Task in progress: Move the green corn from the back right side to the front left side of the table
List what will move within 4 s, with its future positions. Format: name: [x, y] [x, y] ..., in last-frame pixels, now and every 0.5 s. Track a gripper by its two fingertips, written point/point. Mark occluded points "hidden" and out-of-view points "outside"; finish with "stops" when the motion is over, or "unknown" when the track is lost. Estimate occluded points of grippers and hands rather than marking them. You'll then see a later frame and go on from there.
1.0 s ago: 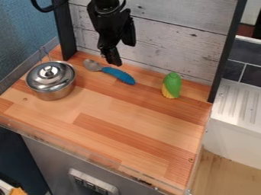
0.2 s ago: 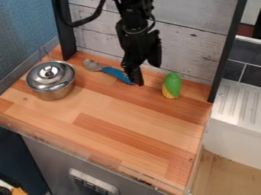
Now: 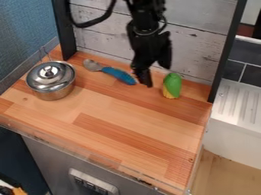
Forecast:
green and yellow toy corn: [172, 85] [172, 85] [172, 85] [171, 85] [151, 84] [111, 89] [75, 100] [69, 110] [69, 111]
black robot gripper: [150, 86]/[167, 68] [162, 90]/[180, 73] [170, 92]/[184, 79] [168, 93]/[183, 79] [147, 93]/[163, 77] [107, 98]/[122, 81] [72, 110]/[85, 91] [65, 120]/[78, 101] [66, 125]/[82, 102]

